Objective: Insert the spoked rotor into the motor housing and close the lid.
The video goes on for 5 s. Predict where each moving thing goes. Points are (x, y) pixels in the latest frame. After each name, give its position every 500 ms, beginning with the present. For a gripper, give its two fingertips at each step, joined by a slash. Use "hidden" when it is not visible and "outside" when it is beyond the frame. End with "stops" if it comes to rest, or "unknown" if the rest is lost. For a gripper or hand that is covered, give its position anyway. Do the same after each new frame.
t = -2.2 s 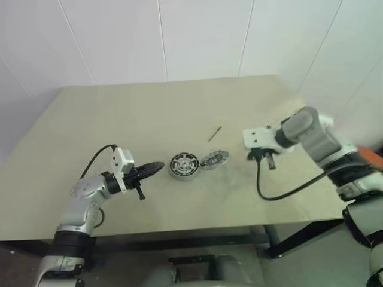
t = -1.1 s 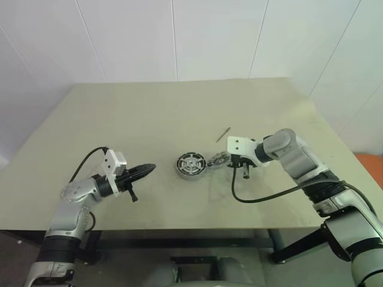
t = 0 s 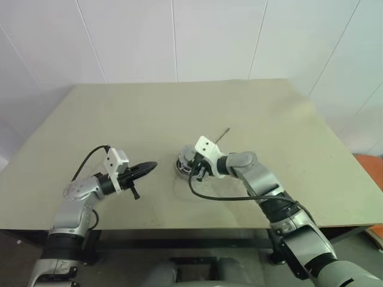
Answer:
round grey motor lid: (190, 156) (190, 157) (189, 159) (188, 160) (187, 160) (187, 161) (187, 162) (187, 161) (186, 162) (186, 163) (186, 167)
right gripper: (187, 164)/(192, 154) (187, 157)/(183, 147) (185, 161)/(190, 150) (183, 161)/(192, 150) (180, 161)/(191, 149) (179, 162)/(189, 151) (180, 162)/(190, 151) (180, 163)/(191, 151) (179, 164)/(192, 152) (179, 165)/(193, 153) (179, 170)/(192, 157)

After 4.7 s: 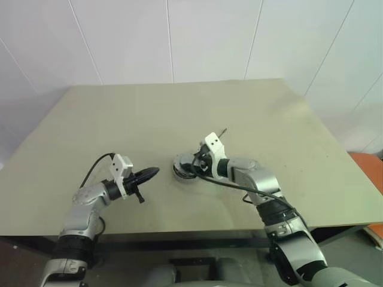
round grey motor lid: (187, 163) (185, 169) (187, 167) (188, 167) (189, 167) (189, 167) (190, 168) (193, 169) stops
round grey motor housing: (187, 169) (187, 171) (187, 170) (188, 170) (189, 170) (189, 170) (191, 171) (193, 172) stops
right gripper: (180, 165)/(194, 154) (179, 173)/(191, 159) (180, 170)/(192, 157) (182, 171)/(193, 157) (183, 173)/(194, 157) (183, 173)/(193, 157) (185, 174)/(195, 157) stops

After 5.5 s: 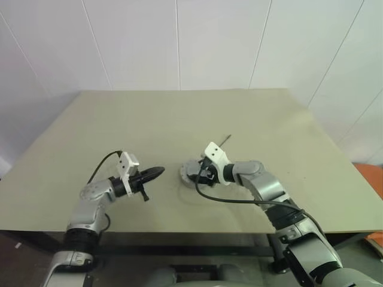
left gripper: (165, 168)/(164, 170) (191, 167)/(190, 169) (202, 169)/(201, 171) (206, 170)/(205, 172) (212, 171)/(210, 173) (213, 172)/(211, 173) (199, 177)/(197, 179) (203, 168)/(202, 169) (202, 165)/(200, 167) stops
right gripper: (188, 176)/(199, 161) (188, 176)/(199, 161) (188, 176)/(200, 163) (190, 176)/(203, 164) (195, 177)/(206, 166) (197, 178)/(208, 167) (207, 166)/(212, 152) (208, 165)/(213, 152) (208, 166)/(213, 154) (206, 174)/(211, 169) (199, 171)/(208, 177)

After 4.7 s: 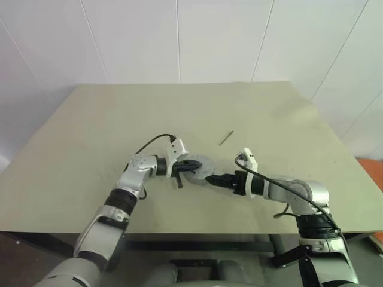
round grey motor lid: (199, 167) (193, 166) (192, 166) (190, 166) (187, 167) (186, 166) (185, 164) (184, 162) (180, 159) (175, 151) (171, 151)
round grey motor housing: (199, 170) (193, 169) (192, 169) (190, 169) (187, 170) (186, 169) (185, 167) (184, 165) (180, 162) (175, 154) (171, 154)
left gripper: (202, 164)/(201, 166) (200, 164)/(199, 166) (199, 163)/(197, 165) (195, 159)/(194, 161) (195, 160)/(194, 162) (194, 156)/(192, 158) (191, 149)/(189, 151) (188, 141)/(186, 143) (160, 134)/(158, 140) (159, 144)/(155, 157) (163, 144)/(159, 160)
right gripper: (205, 178)/(209, 179) (196, 167)/(206, 176) (194, 167)/(205, 176) (194, 166)/(203, 177) (192, 167)/(198, 179) (191, 174)/(195, 180) (191, 170)/(195, 176) (192, 167)/(196, 172) (190, 160)/(192, 166) (186, 152)/(189, 158) (181, 152)/(184, 159)

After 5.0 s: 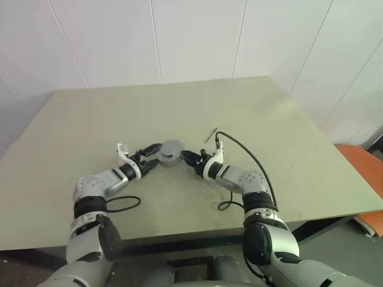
round grey motor lid: (171, 151) (167, 147) (166, 143) (168, 138) (155, 129) (127, 129) (111, 137) (99, 146) (107, 146) (116, 149) (117, 149)
round grey motor housing: (171, 154) (167, 150) (166, 146) (168, 141) (155, 132) (128, 132) (112, 140) (100, 149) (108, 149) (117, 152) (117, 152)
left gripper: (163, 144)/(159, 160) (165, 144)/(161, 159) (177, 138)/(172, 152) (179, 133)/(175, 147) (163, 122)/(161, 136) (136, 120)/(136, 135) (121, 129)/(123, 144) (109, 137)/(112, 152) (118, 133)/(120, 151) (135, 141)/(135, 157) (140, 146)/(147, 156)
right gripper: (181, 152)/(184, 159) (178, 148)/(181, 155) (177, 146)/(180, 153) (178, 142)/(180, 149) (180, 130)/(183, 142) (175, 144)/(187, 135) (174, 155)/(184, 140) (173, 155)/(182, 139) (174, 156)/(184, 140) (176, 156)/(185, 141) (179, 152)/(192, 137)

